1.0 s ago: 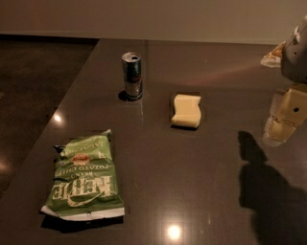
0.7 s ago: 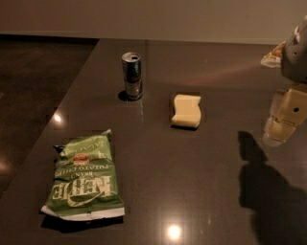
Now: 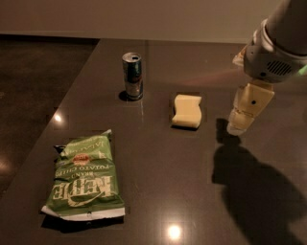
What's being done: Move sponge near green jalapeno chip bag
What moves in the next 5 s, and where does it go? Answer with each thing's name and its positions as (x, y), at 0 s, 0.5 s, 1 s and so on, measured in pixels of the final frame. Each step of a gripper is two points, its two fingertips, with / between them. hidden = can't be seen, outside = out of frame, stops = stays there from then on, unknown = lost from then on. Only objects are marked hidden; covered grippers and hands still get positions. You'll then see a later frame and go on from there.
yellow sponge: (187, 111) (187, 111) (187, 111) (186, 111) (186, 112) (186, 111) (181, 114) (164, 125) (151, 136) (147, 145) (148, 155)
robot gripper: (234, 132)/(235, 61) (217, 132)/(220, 69) (201, 133)/(206, 77) (189, 131)/(194, 86) (188, 126)/(189, 99) (186, 121)/(186, 104) (180, 122)/(180, 110) (165, 132)/(165, 120) (154, 145)/(152, 132) (154, 157)/(146, 132) (164, 176)/(142, 116)

